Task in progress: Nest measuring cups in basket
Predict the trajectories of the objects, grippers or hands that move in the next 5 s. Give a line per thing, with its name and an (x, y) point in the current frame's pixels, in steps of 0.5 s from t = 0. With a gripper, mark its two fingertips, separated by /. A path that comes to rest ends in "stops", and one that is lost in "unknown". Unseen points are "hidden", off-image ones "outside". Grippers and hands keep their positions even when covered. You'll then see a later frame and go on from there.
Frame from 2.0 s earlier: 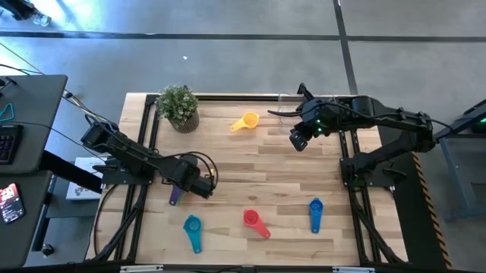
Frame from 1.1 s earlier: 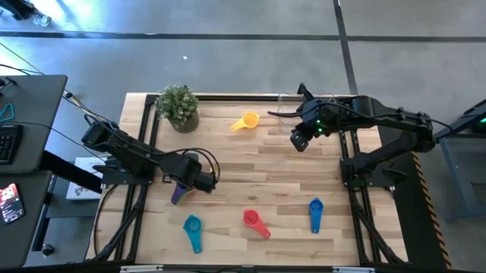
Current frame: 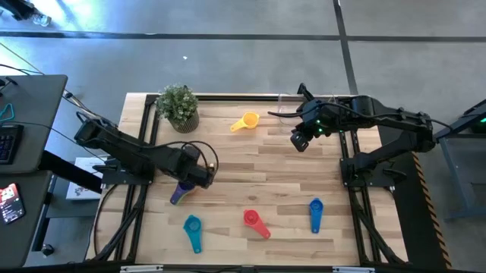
robot's left gripper: (195, 171)/(198, 172) (203, 153)/(205, 154) (219, 138)/(222, 141) (232, 121)/(234, 125) (235, 98)/(237, 101) (245, 93)/(247, 96) (245, 106)/(247, 109) (243, 114)/(245, 116) (243, 115)/(245, 117) (242, 118)/(243, 119) (236, 124)/(236, 124)
robot's right gripper: (293, 131)/(296, 128) (292, 131)/(296, 128) (292, 128)/(297, 127) (293, 123)/(297, 122) (289, 123)/(293, 122) stops

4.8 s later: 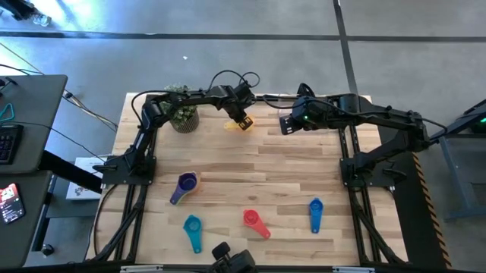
yellow measuring cup: (241, 124) (232, 124) (216, 123) (203, 136) (190, 149) (181, 164) (180, 179) (182, 187) (185, 188) (187, 189) (190, 188)
robot's left gripper: (241, 119)/(242, 120) (232, 121)/(232, 121) (218, 117)/(218, 117) (195, 124)/(195, 124) (187, 134)/(187, 134) (183, 154)/(183, 154) (179, 171)/(180, 171) (178, 179)/(178, 179) (180, 179)/(181, 179) (183, 180)/(185, 181) (182, 180)/(187, 180)
robot's right gripper: (288, 120)/(293, 119) (288, 120)/(293, 118) (289, 120)/(293, 119) (288, 124)/(293, 122) (288, 127)/(292, 125) stops

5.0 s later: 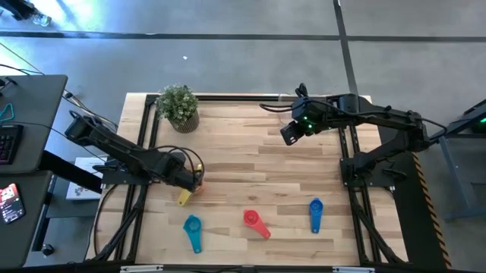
robot's left gripper: (182, 180)/(187, 180) (173, 178)/(177, 179) (167, 187)/(170, 189) (163, 188)/(166, 191) (172, 194)/(175, 197) (180, 197)/(183, 199) (189, 201)/(192, 203) (186, 197)/(188, 199) (186, 194)/(188, 197) (183, 195)/(183, 198) (175, 193)/(173, 196)
robot's right gripper: (287, 130)/(291, 128) (287, 135)/(290, 133) (285, 154)/(289, 152) (275, 169)/(279, 167) (272, 167)/(276, 165) (272, 169)/(276, 167) (273, 170)/(277, 168) (273, 173)/(277, 171) (271, 180)/(275, 178) (259, 178)/(262, 176) (245, 174)/(247, 171)

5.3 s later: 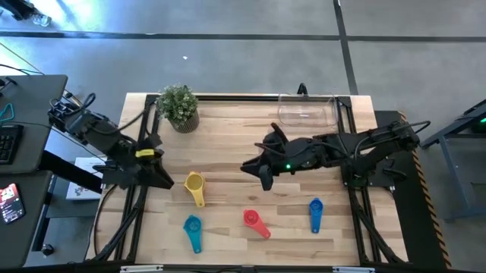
robot's left gripper: (174, 185)/(172, 188) (178, 165)/(177, 168) (170, 153)/(170, 156) (164, 150)/(164, 154) (162, 149)/(162, 153) stops
robot's right gripper: (241, 166)/(243, 162) (232, 154)/(234, 149) (216, 164)/(215, 158) (190, 178)/(195, 171) (194, 200)/(200, 197) (192, 214)/(199, 212) (196, 218)/(202, 215) (197, 221)/(203, 218) stops

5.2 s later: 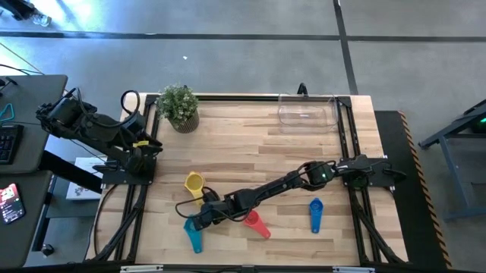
teal measuring cup: (194, 231) (192, 233) (191, 235) (192, 213) (194, 192) (197, 187) stops
robot's right gripper: (198, 222)/(204, 220) (201, 222)/(201, 222) (196, 224)/(196, 224) (196, 202)/(196, 202) (201, 178)/(201, 178) (201, 177)/(201, 177) (200, 176)/(200, 176) (200, 178)/(200, 178) (199, 177)/(201, 176) (199, 178)/(202, 177) (209, 187)/(212, 185)

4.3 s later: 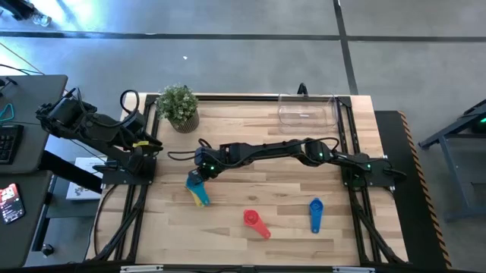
teal measuring cup: (197, 187) (197, 188) (197, 188) (196, 188) (195, 188) (195, 188) (195, 188) (195, 188) (196, 188) (201, 190) (214, 191)
robot's left gripper: (163, 144)/(164, 148) (163, 144)/(164, 148) (163, 144)/(164, 148) (163, 144)/(164, 148) (164, 146)/(165, 149) (155, 146)/(158, 149) (160, 152)/(163, 155) (166, 169)/(170, 170) (172, 177)/(176, 178) (181, 183)/(184, 185) (197, 187)/(201, 188)
robot's right gripper: (199, 177)/(202, 175) (205, 179)/(208, 177) (211, 191)/(214, 189) (206, 196)/(209, 194) (202, 196)/(205, 195) (207, 184)/(210, 182) (224, 145)/(227, 142) (243, 126)/(245, 123) (248, 123)/(251, 120) (254, 119)/(256, 116) (255, 119)/(257, 116)

